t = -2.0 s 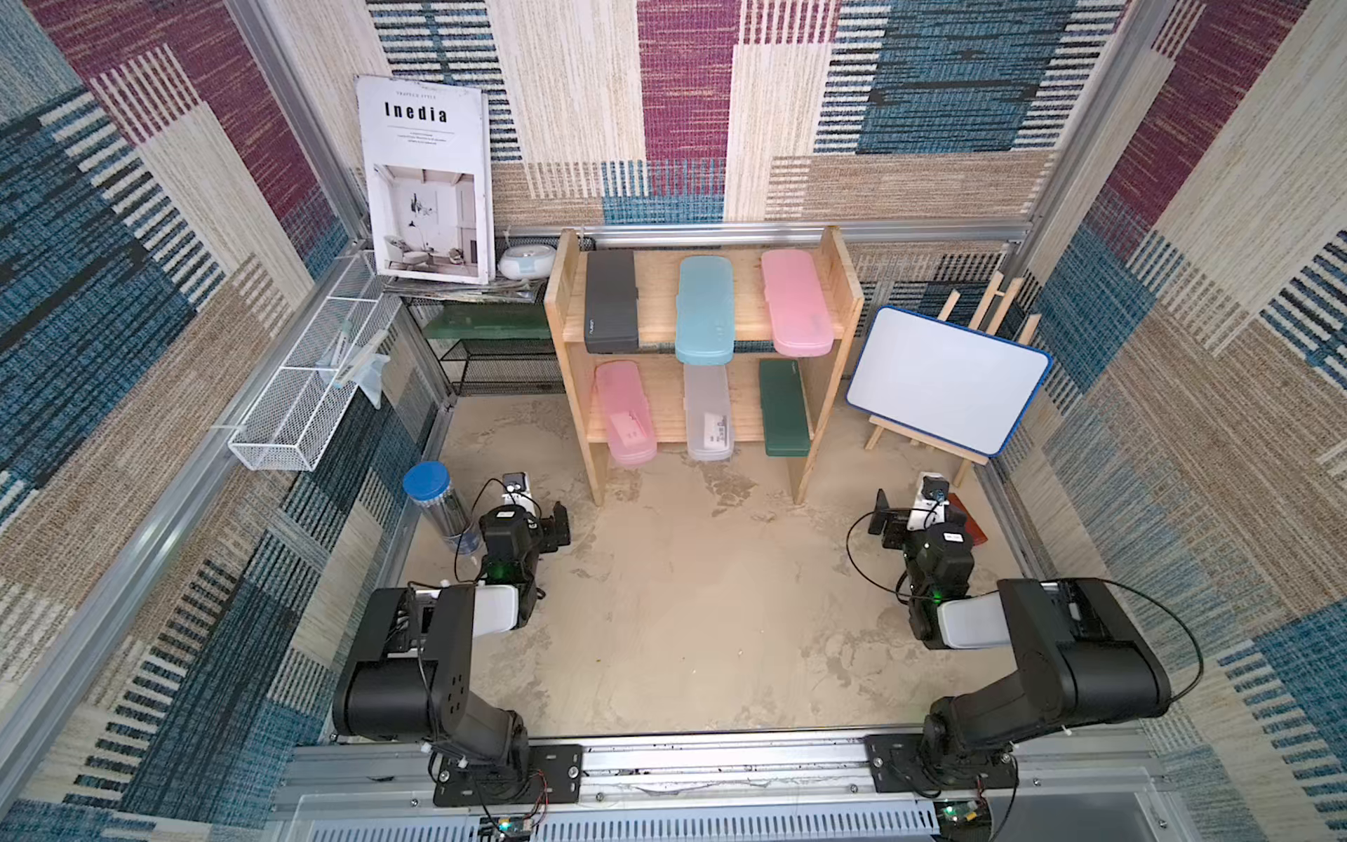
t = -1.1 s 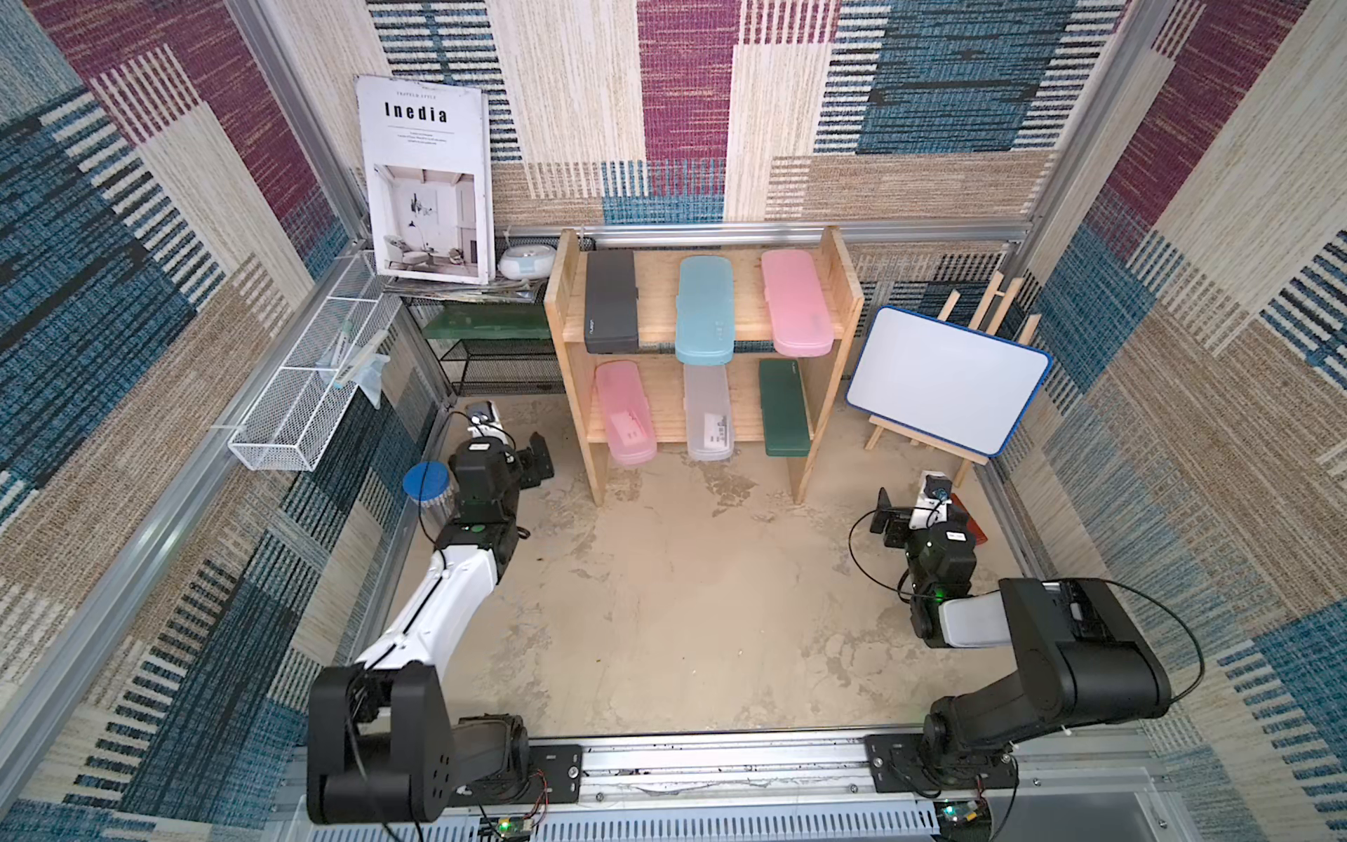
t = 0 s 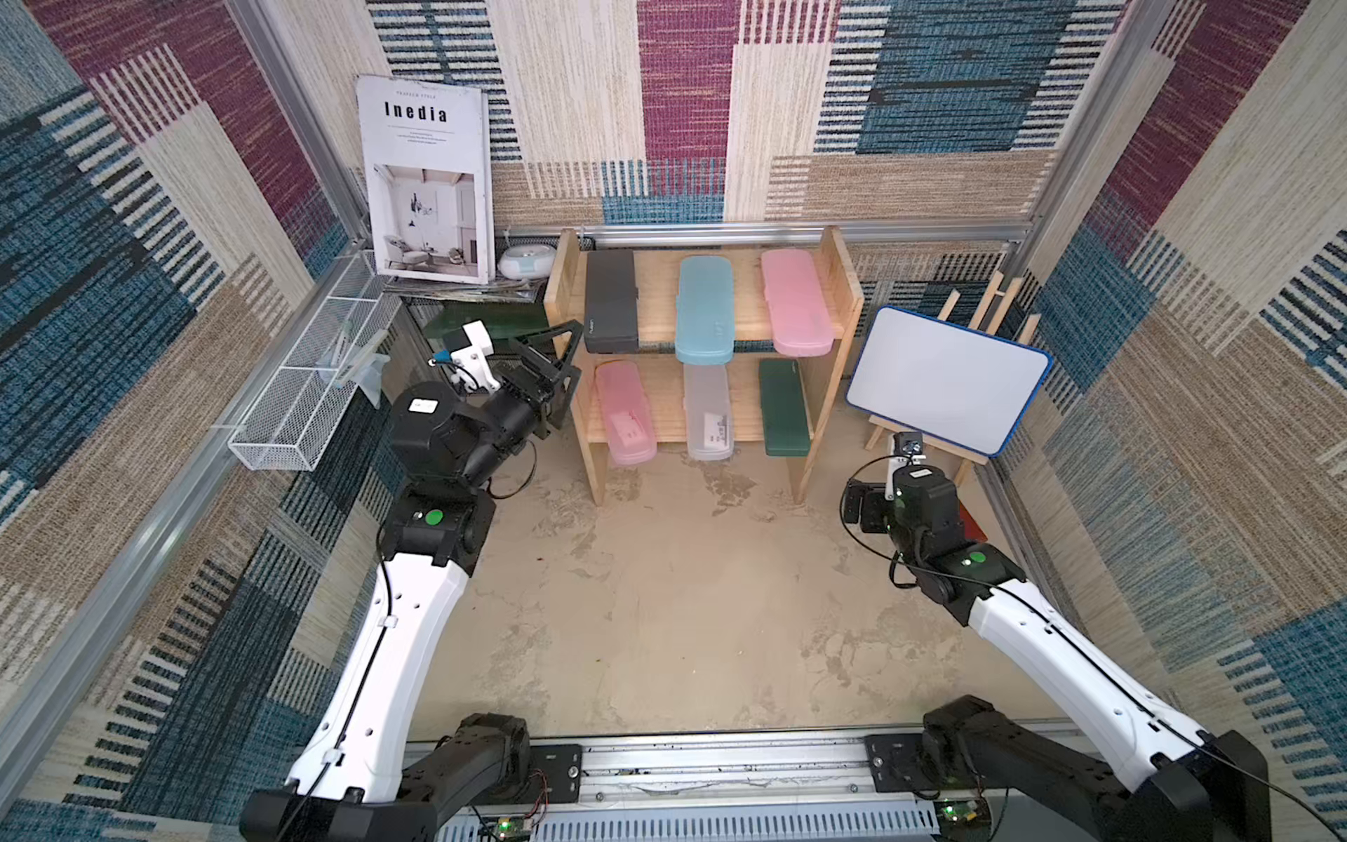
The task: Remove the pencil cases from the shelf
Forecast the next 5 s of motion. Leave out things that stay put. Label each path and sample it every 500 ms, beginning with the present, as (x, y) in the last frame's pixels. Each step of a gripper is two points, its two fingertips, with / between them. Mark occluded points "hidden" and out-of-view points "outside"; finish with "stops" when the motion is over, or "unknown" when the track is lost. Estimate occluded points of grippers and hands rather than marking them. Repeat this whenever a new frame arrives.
black pencil case: (610, 299) (610, 299) (610, 298) (607, 293) (581, 293) (577, 368) (566, 377) (561, 385) (586, 414) (691, 501) (818, 566)
robot's left gripper: (578, 369)/(579, 327) (597, 364)/(602, 319) (600, 349)/(604, 319) (599, 340)/(600, 328) (566, 361)/(574, 354) (553, 434)/(570, 436) (545, 445)/(562, 447) (540, 454)/(558, 456) (534, 458)/(564, 462) (473, 465)/(529, 456) (490, 469)/(545, 458)
robot's right gripper: (852, 482)/(913, 484) (848, 480)/(908, 482) (845, 479)/(903, 480) (847, 476)/(904, 477) (833, 417)/(895, 414) (679, 376)/(728, 361) (559, 369)/(602, 357) (530, 399)/(576, 391) (539, 403)/(579, 397) (689, 538)/(730, 519) (812, 572)/(855, 577)

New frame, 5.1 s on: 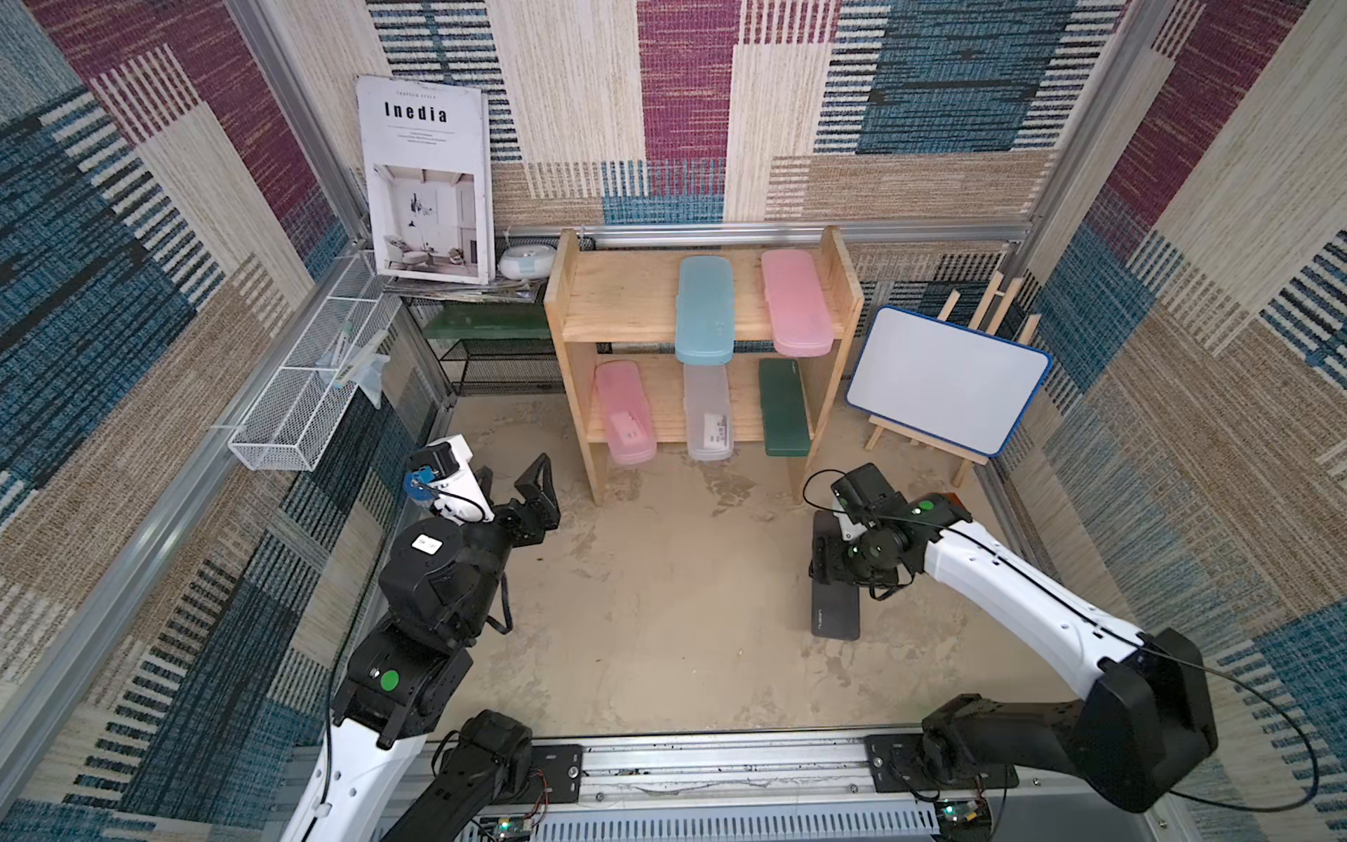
light blue pencil case: (705, 309) (705, 309) (705, 309) (705, 309) (705, 309) (705, 309) (705, 309) (675, 314) (623, 339) (592, 357) (581, 361)
robot's left gripper: (492, 469)/(547, 458) (500, 470)/(557, 460) (502, 470)/(559, 459) (501, 467)/(558, 455) (589, 422)/(622, 402) (663, 369)/(683, 335) (691, 351)/(701, 329) (674, 356)/(679, 348) (595, 412)/(609, 414) (572, 426)/(586, 429) (568, 432)/(583, 434)
robot's right gripper: (813, 573)/(855, 576) (819, 579)/(859, 577) (817, 592)/(856, 590) (811, 582)/(862, 579) (830, 489)/(885, 494) (839, 453)/(898, 458) (838, 452)/(897, 456) (834, 436)/(895, 434) (694, 381)/(743, 365) (586, 375)/(633, 364) (560, 376)/(606, 367)

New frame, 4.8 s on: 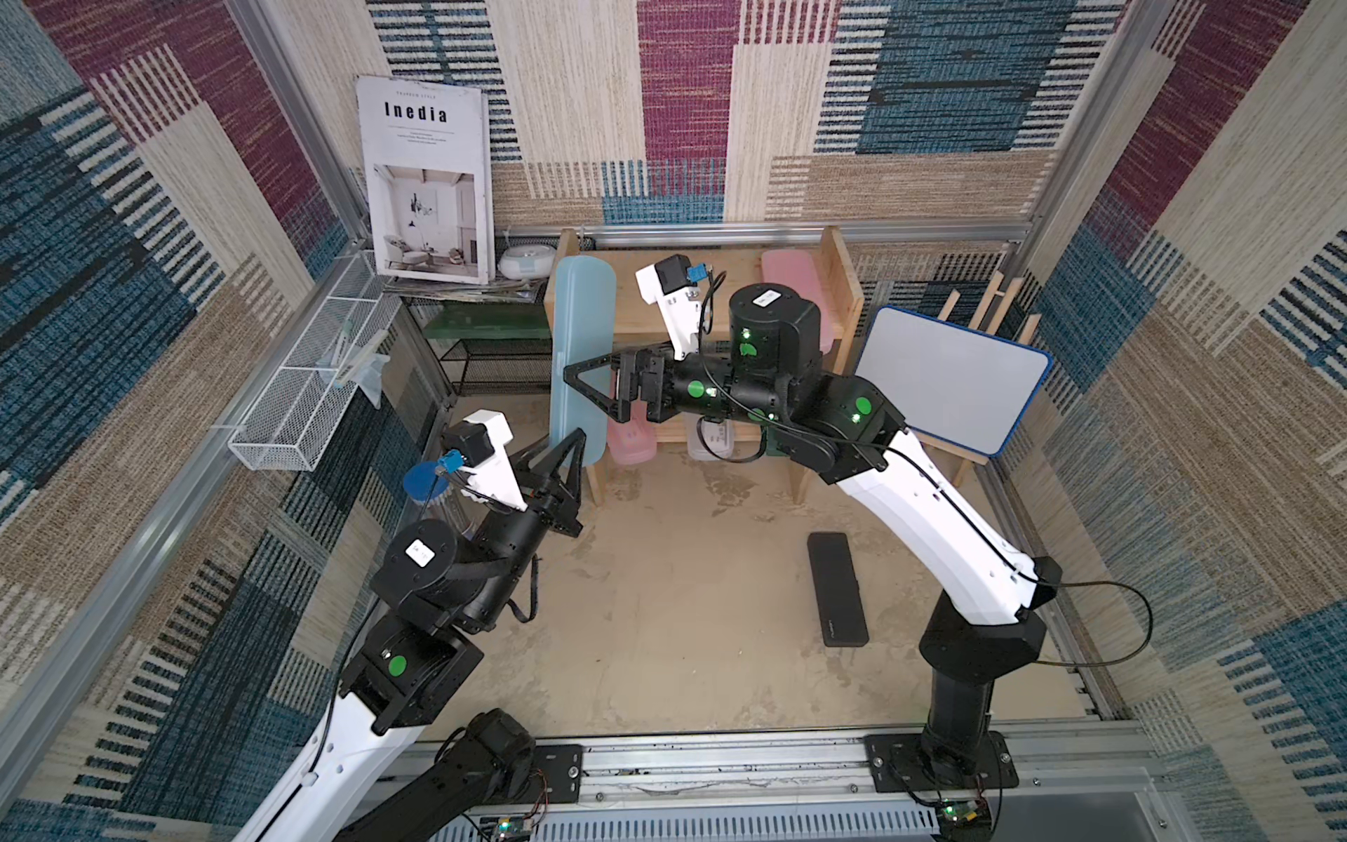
light blue pencil case: (581, 360) (581, 364) (583, 368) (705, 505) (754, 563) (784, 599) stops
robot's left gripper: (568, 430)/(584, 433) (567, 433)/(583, 436) (560, 434)/(590, 439) (517, 436)/(573, 438) (537, 446)/(592, 446) (534, 455)/(589, 453) (530, 454)/(586, 452) (527, 451)/(585, 448) (666, 395)/(706, 382) (763, 360)/(796, 334) (784, 349)/(807, 329)
robot's right gripper: (565, 375)/(610, 365) (549, 381)/(595, 373) (555, 381)/(594, 375) (678, 523)/(720, 505) (761, 602)/(805, 602) (757, 605)/(799, 602) (756, 603)/(799, 599) (746, 574)/(797, 569) (802, 498)/(860, 500) (825, 478)/(889, 481) (832, 470)/(896, 472)

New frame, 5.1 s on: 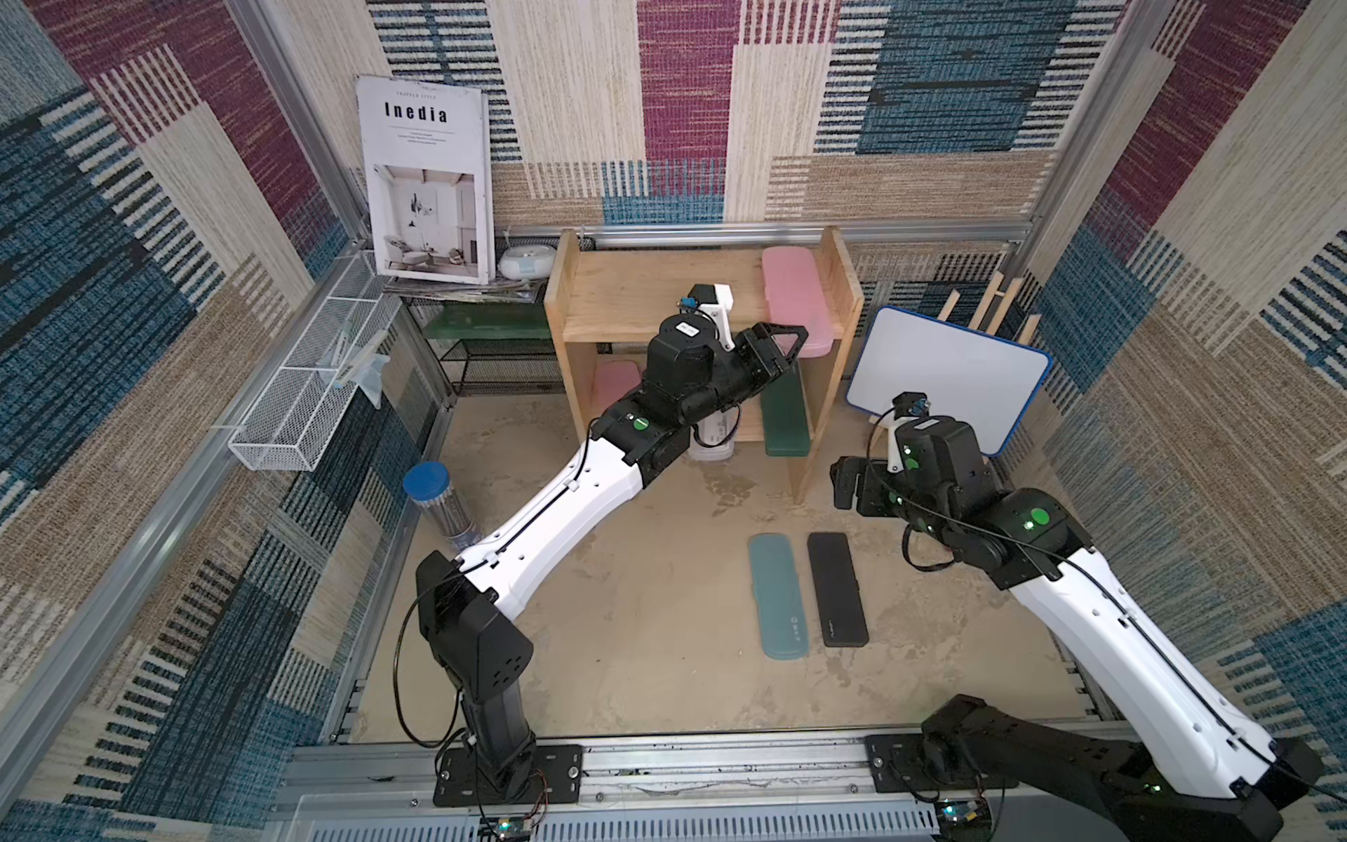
opaque pink pencil case: (796, 301) (791, 282) (726, 307) (651, 374) (636, 389) (632, 395) (681, 487) (733, 585) (733, 588) (730, 598) (716, 600)
robot's left gripper: (785, 349)/(806, 332) (785, 342)/(791, 337) (718, 381)/(728, 378) (639, 456)/(651, 457) (627, 464)/(639, 465) (622, 469)/(634, 471) (581, 467)/(628, 469) (564, 483)/(615, 480) stops
robot's right gripper: (833, 469)/(897, 472) (850, 458)/(918, 461) (840, 448)/(905, 448) (735, 402)/(784, 395) (627, 386)/(671, 378) (604, 403)/(651, 394) (640, 455)/(681, 442) (711, 596)/(753, 590) (705, 589)/(749, 585) (703, 604)/(747, 599) (693, 601)/(740, 595)

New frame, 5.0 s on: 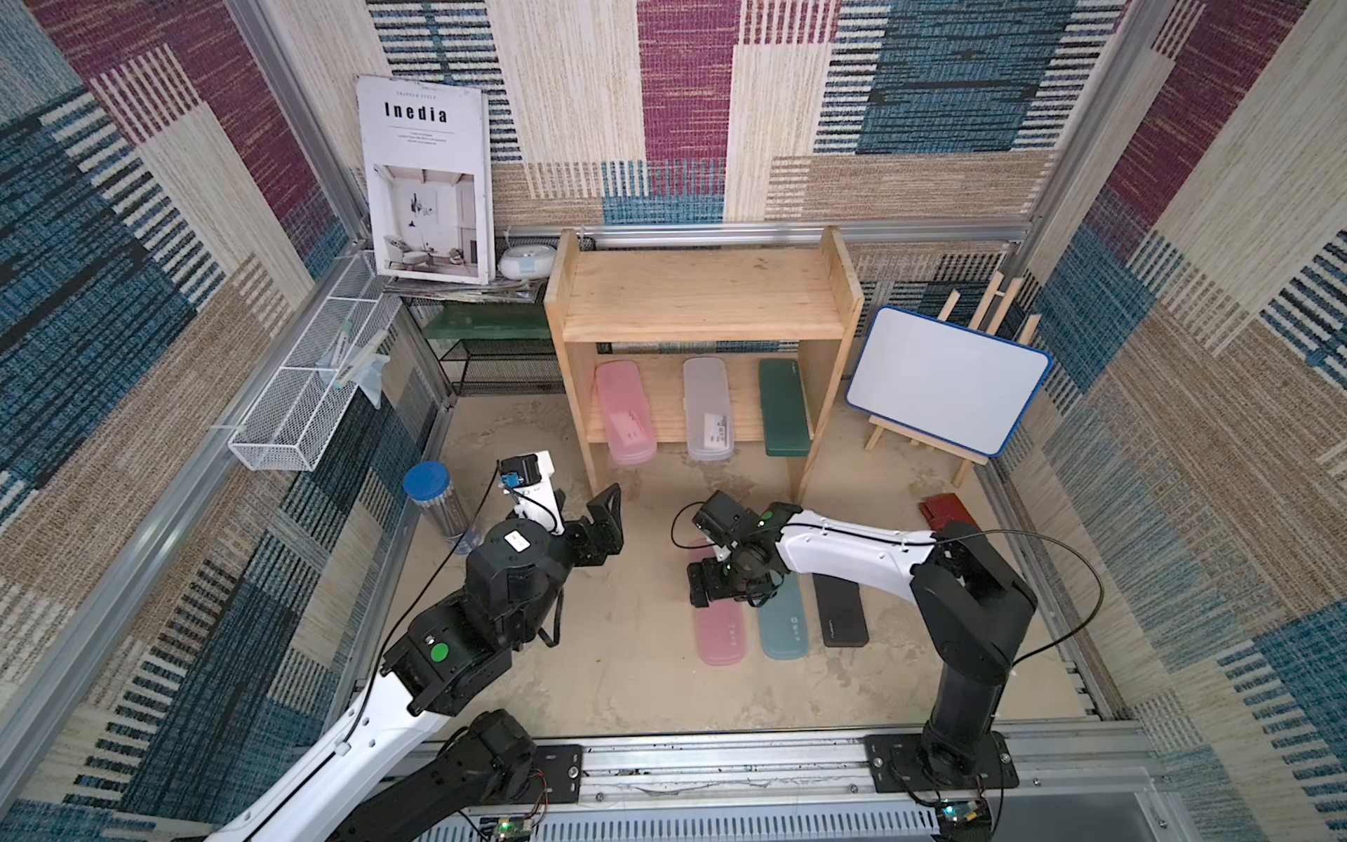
translucent pink pencil case: (625, 413) (625, 413) (625, 413) (625, 413) (625, 411) (620, 420) (608, 448) (606, 453) (591, 476) (573, 479) (569, 484)
robot's left gripper: (564, 493)/(617, 488) (558, 501)/(613, 484) (590, 480)/(615, 446) (615, 469)/(632, 438) (625, 455)/(633, 439) (608, 463)/(611, 457) (589, 494)/(593, 487) (585, 497)/(589, 491) (566, 521)/(572, 516) (547, 540)/(554, 538) (544, 544)/(552, 542)
robot's right gripper: (693, 601)/(740, 595) (691, 550)/(744, 540) (734, 527)/(788, 518) (744, 517)/(800, 511) (747, 515)/(802, 509) (747, 507)/(802, 500) (748, 514)/(800, 506) (735, 514)/(786, 506) (689, 516)/(733, 507) (578, 476)/(624, 474) (540, 481)/(592, 481)

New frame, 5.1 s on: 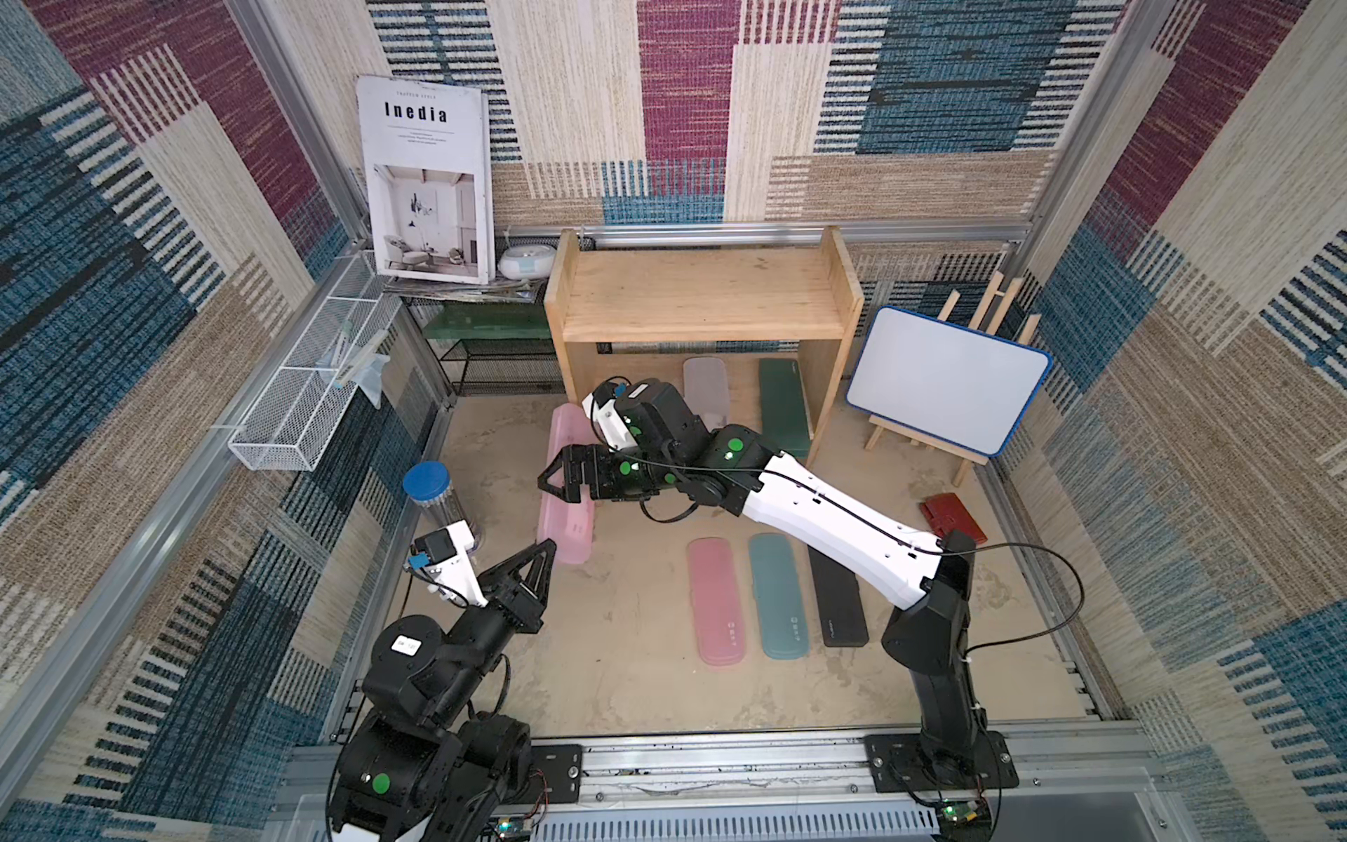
translucent pink pencil case: (568, 484) (602, 510) (663, 596) (659, 609) stops
clear white pencil case: (707, 408) (707, 408) (707, 408) (707, 408) (707, 408) (707, 408) (707, 408) (707, 408) (709, 406) (693, 413) (652, 455)
robot's left gripper: (544, 544)/(552, 543) (530, 549)/(554, 543) (523, 545)/(554, 529) (526, 549)/(557, 531) (532, 551)/(564, 532) (546, 527)/(578, 504) (636, 476)/(661, 450) (681, 467)/(708, 440) (700, 454)/(712, 440) (694, 452)/(699, 445) (637, 522)/(646, 519)
robot's right gripper: (539, 484)/(591, 484) (570, 507)/(613, 505) (644, 603)/(689, 596) (628, 606)/(672, 599) (627, 614)/(677, 607) (632, 551)/(688, 540) (747, 485)/(809, 479) (784, 449)/(845, 451) (791, 449)/(853, 450) (784, 453)/(843, 453) (703, 453)/(747, 456)

